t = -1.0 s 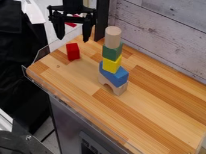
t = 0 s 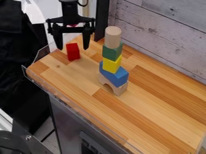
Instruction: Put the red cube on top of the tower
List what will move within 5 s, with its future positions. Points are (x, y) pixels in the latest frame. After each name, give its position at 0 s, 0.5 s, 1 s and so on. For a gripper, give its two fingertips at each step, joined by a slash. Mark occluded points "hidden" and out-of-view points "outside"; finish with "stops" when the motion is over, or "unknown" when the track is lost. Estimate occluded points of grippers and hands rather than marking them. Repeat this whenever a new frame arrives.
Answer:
red cube: (73, 52) (73, 52) (73, 52) (73, 51) (74, 51) (76, 51) (65, 36) (65, 18) (80, 15) (94, 14) (102, 17)
black robot gripper: (60, 50)/(86, 50) (61, 53)/(86, 52) (62, 57)/(86, 56) (64, 57)/(87, 57) (66, 55)/(87, 55) (68, 54)/(84, 53) (56, 37)/(72, 37) (54, 18)/(72, 20) (68, 13)/(85, 17) (81, 10)/(98, 16) (89, 14)/(108, 20)

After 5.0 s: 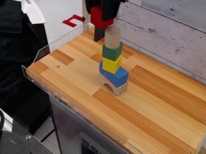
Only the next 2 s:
red cube: (102, 17) (108, 13) (109, 19) (109, 22) (109, 22)
black robot gripper: (89, 14)/(108, 20) (96, 10)/(114, 15) (97, 17)/(115, 23) (96, 17)/(118, 24) (97, 14)/(124, 23)

